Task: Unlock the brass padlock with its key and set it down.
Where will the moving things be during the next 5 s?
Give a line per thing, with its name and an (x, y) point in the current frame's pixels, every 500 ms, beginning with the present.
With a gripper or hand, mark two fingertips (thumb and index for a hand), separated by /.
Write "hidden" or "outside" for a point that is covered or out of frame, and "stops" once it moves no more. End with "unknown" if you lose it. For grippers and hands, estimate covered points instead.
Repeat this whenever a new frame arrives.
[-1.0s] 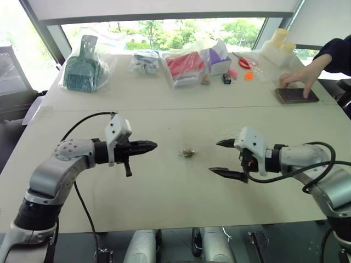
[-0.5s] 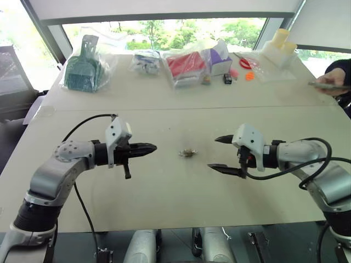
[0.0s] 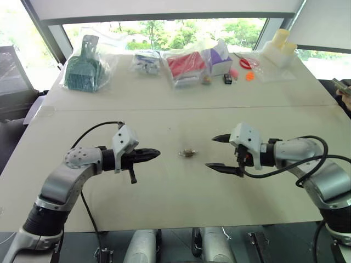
brass padlock: (186, 153) (186, 153) (187, 153) (188, 152) (182, 146) (181, 145) (180, 143) (180, 145) (180, 143) (178, 142) (177, 140)
small silver key: (194, 152) (194, 152) (195, 152) (196, 151) (190, 146) (190, 144) (189, 142) (189, 145) (189, 142) (188, 142) hidden
dark smartphone: (343, 88) (342, 92) (342, 93) (341, 94) (342, 94) (342, 94) (340, 94) (341, 94) (337, 94) stops
left gripper: (161, 152)/(161, 153) (176, 141)/(183, 163) (185, 144)/(189, 159) (193, 147)/(195, 155) (188, 142)/(190, 149) (186, 141)/(189, 148) (185, 139)/(188, 146) (188, 141)/(188, 148) (184, 138)/(185, 146) (183, 138)/(183, 146) (182, 135)/(181, 145)
right gripper: (211, 139)/(205, 164) (214, 138)/(206, 163) (217, 139)/(207, 164) (219, 141)/(208, 165) (204, 125)/(197, 152) (194, 131)/(190, 146) (188, 141)/(188, 142) (189, 144)/(189, 146) (186, 127)/(188, 147) (178, 128)/(182, 146) (174, 138)/(176, 141)
human hand: (341, 90)/(337, 93) (345, 90)/(334, 96) (345, 91)/(333, 96) (345, 91)/(333, 97) (346, 91)/(333, 97) (345, 91)/(333, 97) (343, 91)/(332, 96) (344, 92)/(333, 97) (338, 90)/(328, 95) stops

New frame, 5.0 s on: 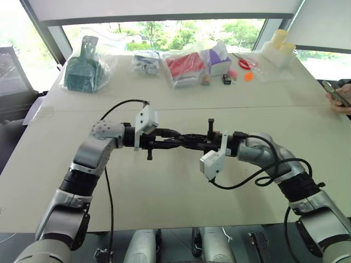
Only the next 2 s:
brass padlock: (177, 140) (177, 140) (177, 140) (175, 140) (184, 142)
left gripper: (182, 135)/(181, 145) (170, 127)/(173, 141) (173, 142)/(173, 144) (171, 138)/(171, 140) (162, 152)/(162, 153)
right gripper: (174, 138)/(176, 141) (178, 136)/(179, 141) (178, 136)/(179, 142) (177, 138)/(178, 144) (186, 139)/(187, 147)

